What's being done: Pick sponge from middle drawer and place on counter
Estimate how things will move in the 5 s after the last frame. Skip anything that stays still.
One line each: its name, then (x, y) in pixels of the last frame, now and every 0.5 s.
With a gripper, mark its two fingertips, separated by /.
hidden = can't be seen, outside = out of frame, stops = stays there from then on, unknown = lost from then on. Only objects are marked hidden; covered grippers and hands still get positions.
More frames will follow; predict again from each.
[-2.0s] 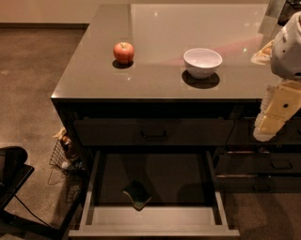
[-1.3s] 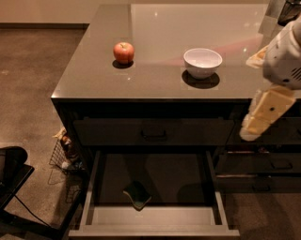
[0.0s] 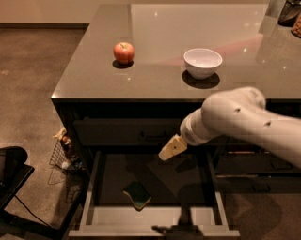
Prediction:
robot gripper: (161, 157)/(183, 126) (161, 152)/(183, 122) (154, 165)/(177, 134) (145, 181)/(169, 149) (141, 189)/(166, 156) (138, 195)/(162, 162) (136, 195)/(158, 164) (131, 201)/(148, 171) (124, 213)/(138, 180) (116, 221)/(127, 189) (115, 218)/(123, 195)

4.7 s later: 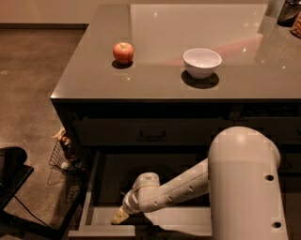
green and yellow sponge: (137, 195) (132, 195) (130, 197) (129, 198) (130, 199) (130, 200) (131, 196) (133, 191) (132, 173) (142, 128) (154, 73)
robot gripper: (113, 223)/(122, 192) (116, 216)/(123, 196) (119, 210)/(124, 197) (122, 207)/(126, 197) (123, 208)/(128, 196) (123, 210)/(130, 194) (125, 206)/(134, 187) (127, 200)/(138, 181) (125, 183)/(137, 165) (135, 138)/(149, 122) (146, 85)/(160, 63)

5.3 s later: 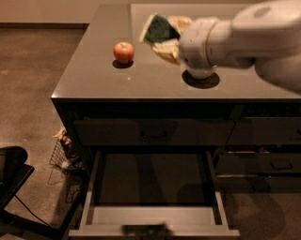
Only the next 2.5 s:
green and yellow sponge: (163, 32) (154, 30) (144, 28) (138, 30) (136, 38) (135, 44)
robot gripper: (153, 47)/(168, 19) (146, 45)/(156, 16) (138, 43)/(143, 13) (133, 44)/(134, 14) (133, 51)/(132, 23) (133, 55)/(130, 28)

